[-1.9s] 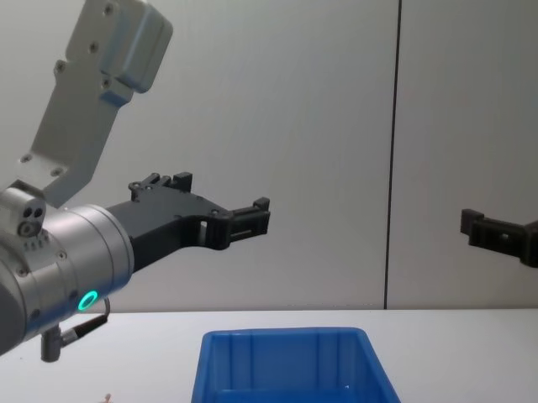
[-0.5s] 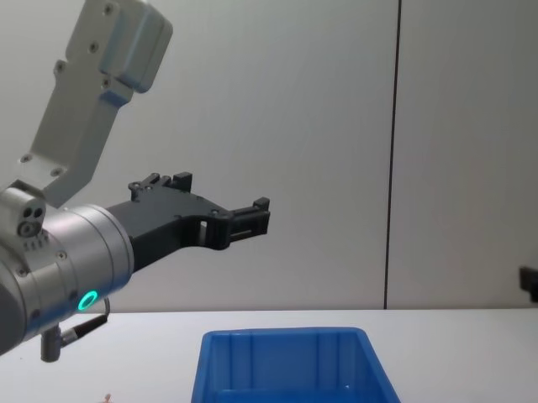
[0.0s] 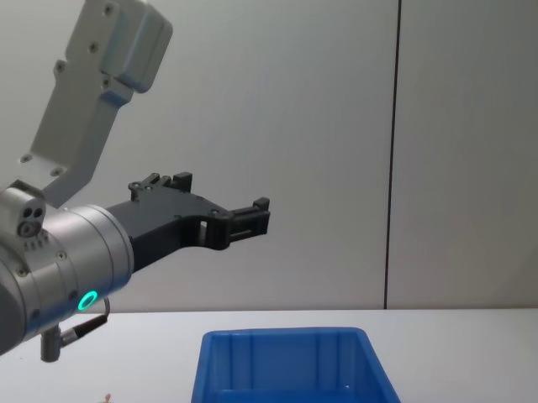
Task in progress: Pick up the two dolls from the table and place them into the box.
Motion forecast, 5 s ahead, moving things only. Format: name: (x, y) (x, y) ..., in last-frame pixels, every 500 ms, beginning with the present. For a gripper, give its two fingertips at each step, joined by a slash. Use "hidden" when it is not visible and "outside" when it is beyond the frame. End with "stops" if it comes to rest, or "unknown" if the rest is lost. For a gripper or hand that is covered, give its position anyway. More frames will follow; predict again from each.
brown animal figurine: hidden hidden hidden (536, 401) (532, 353) (494, 310) (427, 355) (360, 400) hidden hidden hidden
right gripper: outside outside outside outside outside (499, 331)/(520, 315) (429, 342)/(456, 320) (360, 353)/(393, 324) (390, 356)/(435, 321) (431, 374)/(484, 338) (456, 401)/(510, 368)

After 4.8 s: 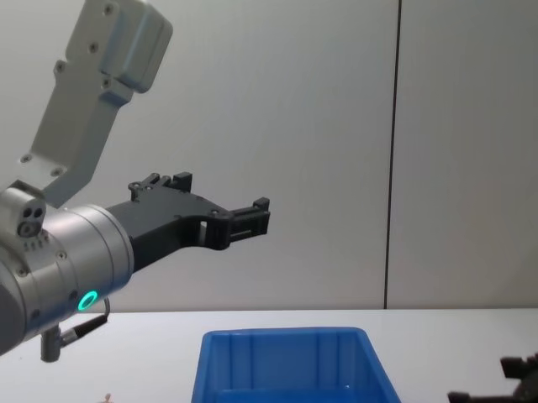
blue toy: hidden hidden hidden (457, 389) (422, 348) hidden hidden hidden hidden hidden hidden
left gripper: (183, 181)/(262, 207) (183, 181)/(262, 207) (183, 181)/(262, 207) (183, 181)/(262, 207) (183, 181)/(262, 207) (183, 181)/(262, 207) (183, 181)/(262, 207) (183, 181)/(262, 207) (143, 240)/(226, 266) (103, 300)/(190, 325) (74, 365)/(164, 386)
right gripper: (456, 401)/(510, 368) outside outside (454, 389)/(476, 386) (403, 351)/(428, 334) (336, 363)/(373, 332) (350, 368)/(401, 328) (404, 357)/(456, 321) (420, 356)/(472, 321) (435, 355)/(487, 321) (439, 354)/(491, 321)

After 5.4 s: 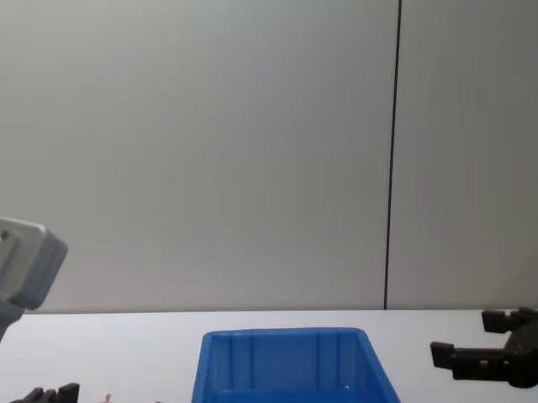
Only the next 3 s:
pink pig figurine: (92, 401) (92, 401) (94, 401) (104, 396) (140, 348) (213, 284) (292, 383)
left gripper: (70, 392)/(158, 401) (65, 401)/(147, 401) (68, 401)/(134, 401) (87, 399)/(120, 401) (119, 362)/(153, 372) (183, 268)/(222, 282) (219, 228)/(282, 253)

